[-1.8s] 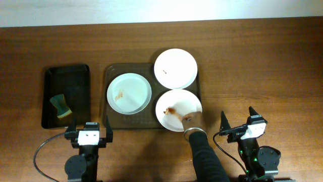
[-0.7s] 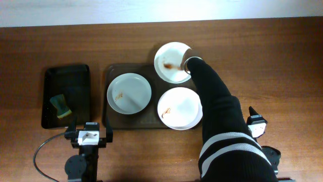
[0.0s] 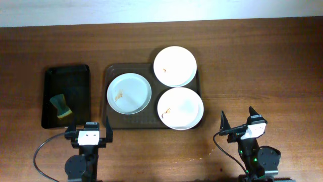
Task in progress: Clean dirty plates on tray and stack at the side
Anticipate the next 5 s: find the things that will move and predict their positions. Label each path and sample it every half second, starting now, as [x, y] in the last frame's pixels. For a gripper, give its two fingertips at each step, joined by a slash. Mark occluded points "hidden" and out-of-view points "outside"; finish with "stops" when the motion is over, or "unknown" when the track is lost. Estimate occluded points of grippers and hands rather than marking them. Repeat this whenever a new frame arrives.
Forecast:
robot's left gripper: [77, 116]/[106, 116] [77, 116]/[106, 116] [77, 116]/[106, 116] [77, 116]/[106, 116] [77, 116]/[106, 116] [77, 116]/[106, 116] [77, 116]/[106, 116] [77, 116]/[106, 116] [77, 116]/[106, 116] [82, 112]/[111, 114] [92, 68]/[117, 71]
robot's right gripper: [223, 112]/[249, 108] [223, 112]/[249, 108] [223, 112]/[249, 108] [223, 112]/[249, 108] [223, 112]/[249, 108] [223, 112]/[249, 108] [223, 112]/[249, 108] [223, 112]/[249, 108] [225, 111]/[250, 108] [226, 109]/[250, 108] [214, 71]/[235, 72]

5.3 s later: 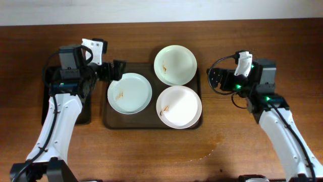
green and yellow sponge: hidden hidden hidden hidden [62, 106] [61, 106] [97, 96] [132, 86] [125, 87] [120, 86] [131, 85]
small black tray: [67, 95] [67, 95] [67, 95] [67, 95] [67, 95] [67, 95] [72, 94] [77, 93] stops
robot's left gripper: [102, 60]/[124, 63] [84, 76]/[106, 69] [70, 92]/[94, 83] [65, 104]/[89, 94] [59, 111]/[70, 103] [60, 108]/[61, 107] [120, 76]/[120, 76] [134, 84]/[134, 84] [124, 92]/[124, 92] [127, 84]/[127, 84] [131, 76]/[131, 76]
robot's right gripper: [208, 71]/[227, 72] [157, 75]/[174, 74] [144, 90]/[153, 88] [149, 89]/[149, 89] [148, 88]/[148, 88] [149, 88]/[150, 88] [154, 83]/[154, 83] [154, 83]/[154, 83] [148, 89]/[148, 89] [153, 85]/[153, 85] [152, 85]/[152, 85]

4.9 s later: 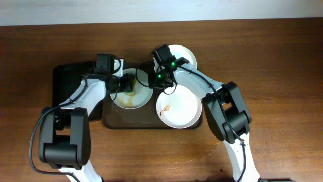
light blue plate: [131, 88] [133, 87] [133, 87] [141, 80] [143, 65] [169, 64] [220, 77] [225, 89] stops
pinkish white plate: [179, 107] [179, 107] [179, 107] [179, 107] [179, 107] [179, 107] [179, 107] [179, 107] [179, 107] [173, 106] [156, 104]
green and yellow sponge: [129, 85] [136, 86] [120, 85] [92, 62] [88, 60] [90, 62] [103, 66] [109, 68] [109, 71] stops
robot's left gripper: [130, 84]/[130, 84] [137, 85]/[137, 85] [116, 84]/[116, 84] [84, 58]/[84, 58] [85, 57]/[85, 57] [89, 59]/[89, 59] [99, 66]/[99, 66] [109, 65]/[109, 65] [109, 69]/[109, 69] stops
robot's right gripper: [152, 85]/[152, 85] [153, 85]/[153, 85] [153, 86]/[153, 86] [161, 71]/[161, 71] [154, 56]/[154, 56] [156, 65]/[156, 65] [265, 74]/[265, 74] [242, 98]/[251, 101] [194, 110]/[202, 113] [190, 116]/[195, 118] [166, 101]/[173, 100]

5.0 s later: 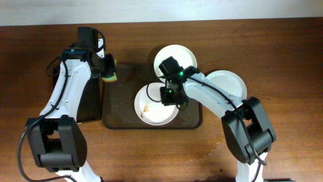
pinkish white plate: [157, 104] [147, 104] [141, 102] [137, 98] [137, 98] [140, 96] [141, 92] [139, 95] [140, 95] [141, 94] [146, 90]
green and yellow sponge: [109, 71] [109, 72] [119, 87] [128, 93] [130, 100] [135, 101] [135, 94] [134, 88] [142, 94] [128, 93] [114, 85]
robot's left gripper: [109, 69]/[109, 69] [109, 69]/[109, 69] [119, 91]/[119, 91] [126, 91]/[126, 91] [131, 96]/[131, 96] [143, 95]/[143, 95] [139, 96]/[139, 96] [131, 92]/[131, 92] [138, 94]/[138, 94] [142, 92]/[142, 92] [112, 81]/[112, 81]
robot's right gripper: [165, 103]/[172, 102] [165, 100]/[171, 100] [162, 103]/[168, 102] [159, 98]/[159, 98] [159, 98]/[159, 98] [161, 95]/[161, 95] [161, 97]/[162, 97] [160, 99]/[160, 99] [161, 98]/[161, 98] [161, 98]/[162, 98] [164, 97]/[164, 97]

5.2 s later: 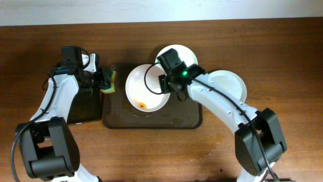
pinkish white plate: [148, 88] [146, 86] [144, 84] [142, 83] [137, 84] [132, 84] [129, 86] [132, 88] [149, 77] [165, 66] [185, 65]
pale green plate: [176, 65] [177, 65] [177, 65] [178, 65] [177, 68] [177, 70] stops
green and yellow sponge: [108, 82] [118, 85] [129, 88] [136, 90] [130, 89] [124, 88] [121, 87] hidden hidden hidden [112, 78]
robot's left gripper: [108, 81]/[108, 81] [107, 81]/[107, 81] [114, 83]/[114, 83] [137, 92]/[137, 92] [118, 82]/[118, 82] [117, 85]/[117, 85] [114, 79]/[114, 79] [116, 80]/[116, 80] [111, 74]/[111, 74] [110, 75]/[110, 75] [111, 78]/[111, 78]
robot's right gripper: [169, 83]/[169, 83] [170, 71]/[170, 71] [164, 82]/[164, 82] [164, 85]/[164, 85] [162, 86]/[162, 86] [144, 84]/[150, 84] [148, 89]/[149, 89] [148, 91]/[148, 91] [171, 76]/[171, 76] [178, 67]/[178, 67] [252, 69]/[252, 69]

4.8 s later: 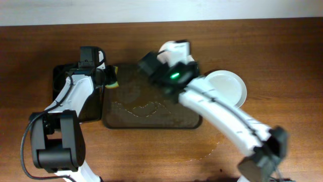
pinkish white plate: [176, 59] [200, 74] [224, 89] stops
pale green plate: [177, 72] [177, 72] [177, 72] [160, 82] [144, 92] [136, 93] [144, 79] [144, 83] stops
green and yellow sponge: [112, 78] [112, 79] [112, 80] [112, 80] [112, 80] [112, 81] [135, 81] [135, 86] [139, 89] [133, 82] [132, 80]
robot's left gripper: [110, 76]/[110, 76] [111, 79]/[111, 79] [111, 79]/[111, 79] [111, 79]/[111, 79] [111, 79]/[111, 79] [111, 80]/[111, 80] [135, 80]/[135, 80] [138, 74]/[138, 74] [144, 88]/[144, 88] [142, 89]/[142, 89] [132, 79]/[132, 79]
robot's right gripper: [196, 65]/[196, 65] [251, 89]/[251, 89] [212, 59]/[224, 64] [182, 90]/[187, 92] [160, 77]/[173, 72] [156, 90]/[157, 90] [165, 84]/[166, 84] stops

